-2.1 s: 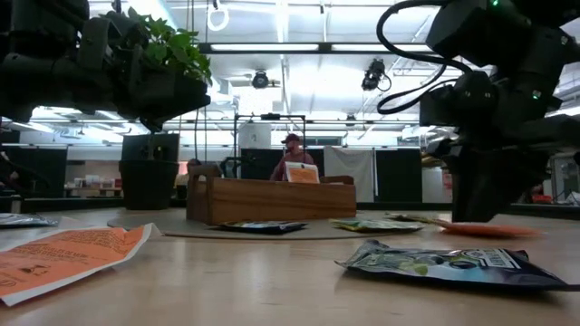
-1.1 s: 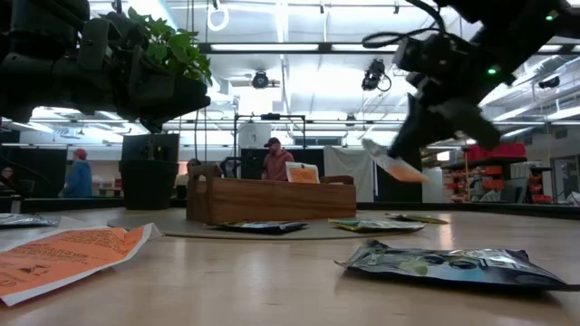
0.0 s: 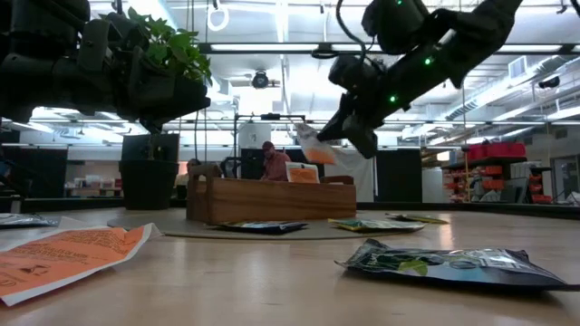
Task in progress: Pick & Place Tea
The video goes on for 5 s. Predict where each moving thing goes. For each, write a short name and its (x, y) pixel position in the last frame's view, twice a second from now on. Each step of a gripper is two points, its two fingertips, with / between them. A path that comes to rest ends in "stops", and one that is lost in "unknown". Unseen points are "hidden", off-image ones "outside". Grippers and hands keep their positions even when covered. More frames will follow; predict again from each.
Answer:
orange and white tea packet: (314, 146) (313, 158) (311, 170) (311, 178) (310, 184) stops
orange and white tea packet: hidden hidden hidden hidden hidden hidden hidden hidden hidden (576, 215) (577, 196)
robot's right gripper: (319, 137)/(319, 137) (317, 157)/(317, 157) (315, 163)/(316, 161) (321, 165)/(322, 157) (329, 152)/(329, 140) (400, 147)/(387, 147) outside/(565, 154) outside outside outside outside

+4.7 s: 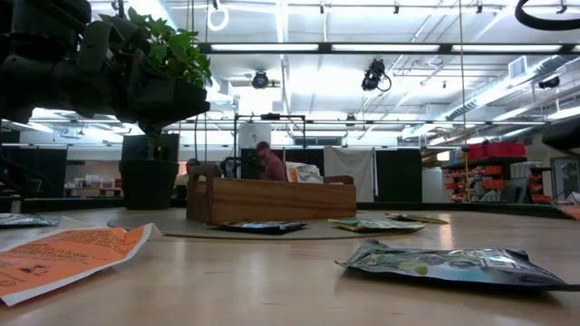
orange and white tea packet: (576, 215) (578, 183) (564, 210) (551, 227) (546, 235) (547, 235) (524, 220) (465, 183) (406, 153) (351, 137) (332, 147)
robot's right gripper: outside outside (558, 208)/(538, 204) (539, 206)/(485, 188) (564, 213)/(517, 204) (561, 242)/(522, 232) (553, 237)/(529, 231) (499, 193)/(498, 192) (404, 130)/(404, 129) (350, 115)/(350, 115) (334, 135)/(334, 135)

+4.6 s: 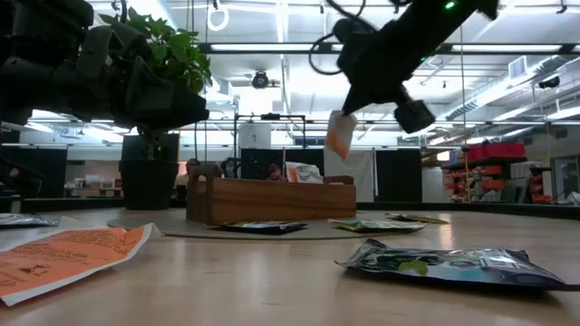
orange and white tea packet: (341, 134) (330, 151) (321, 155) (320, 161) (320, 175) (317, 182) stops
robot's left gripper: (209, 114)/(205, 103) (209, 115)/(205, 104) (209, 115)/(205, 105) (209, 116)/(205, 106) (208, 118)/(204, 108) (208, 119)/(203, 109) (208, 119)/(203, 109) (208, 119)/(203, 109) (208, 119)/(203, 109) (207, 123)/(202, 113) (226, 104)/(210, 93)
robot's right gripper: (344, 113)/(344, 113) (330, 135)/(330, 135) (317, 128)/(317, 128) (323, 141)/(323, 141) (322, 160)/(322, 160) (319, 166)/(313, 159) (316, 139)/(305, 120) (315, 120)/(306, 103) (317, 86)/(305, 86) (370, 4)/(357, 15) (417, 31)/(399, 41)

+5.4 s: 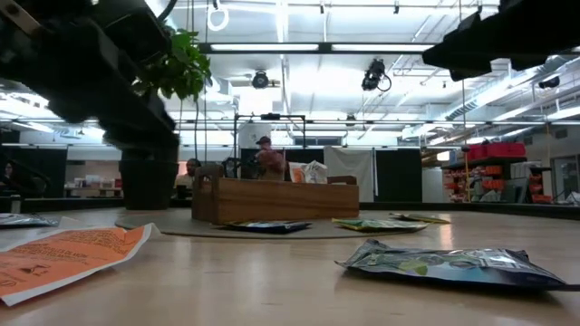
orange and white tea packet: (62, 256) (62, 256) (62, 256) (61, 256) (60, 258) (62, 254) (142, 207) (245, 157) (329, 123) (351, 109) (353, 107)
robot's left gripper: (172, 144)/(147, 120) (95, 167)/(54, 135) (91, 214)/(57, 192) (74, 232)/(34, 206) (91, 253)/(53, 232) (64, 263)/(60, 262) (147, 185)/(146, 184) (289, 112)/(288, 111) (327, 95)/(327, 95) (334, 94)/(334, 94) (335, 91)/(335, 91)
robot's right gripper: (445, 48)/(423, 58) (464, 41)/(439, 51) (464, 40)/(439, 51) (456, 47)/(434, 57) (456, 52)/(435, 61) (456, 53)/(435, 62) (451, 55)/(432, 64) (423, 69)/(411, 77) (401, 71)/(392, 84) (383, 73)/(376, 86) (361, 66)/(357, 79)

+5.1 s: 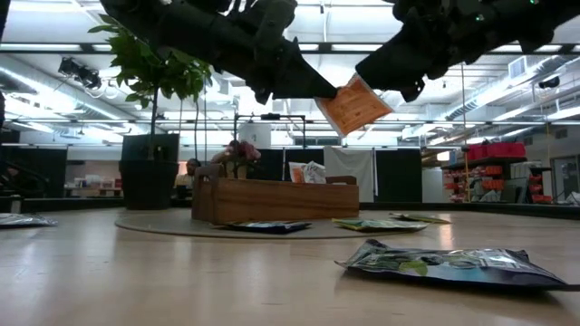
orange and white tea packet: (353, 107) (351, 111) (351, 112) (350, 109) (350, 106) (342, 123) (332, 145) (323, 164) (318, 172) (315, 178) (319, 184)
robot's left gripper: (335, 92)/(335, 92) (333, 94)/(333, 94) (333, 93)/(333, 93) (333, 90)/(337, 85) (268, 55)/(266, 43) (223, 51)/(214, 39) (212, 59)/(203, 48) stops
robot's right gripper: (356, 71)/(353, 83) (357, 86)/(355, 98) (355, 96)/(355, 98) (355, 97)/(355, 97) (358, 83)/(358, 83) (355, 97)/(355, 97) (332, 129)/(332, 129) (331, 146)/(331, 146) (322, 149)/(322, 149) (323, 165)/(323, 165) (324, 169)/(321, 165)

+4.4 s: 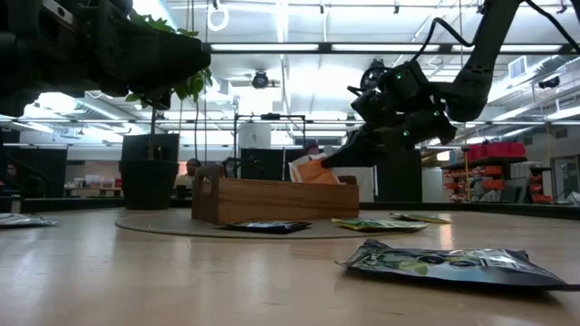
robot's left gripper: (210, 57)/(201, 45) (210, 57)/(201, 45) (210, 57)/(201, 46) (219, 48)/(211, 35) (219, 65)/(210, 53) (213, 72)/(203, 60) (204, 106)/(192, 96) (66, 65)/(32, 39) outside outside outside
robot's right gripper: (323, 164)/(323, 164) (324, 169)/(322, 166) (324, 144)/(321, 141) (343, 88)/(334, 89) (396, 25)/(380, 31) (441, 16)/(420, 26) (457, 65)/(437, 72) (457, 82)/(437, 89) (454, 89)/(435, 95) (451, 94)/(434, 99) (452, 97)/(434, 102)

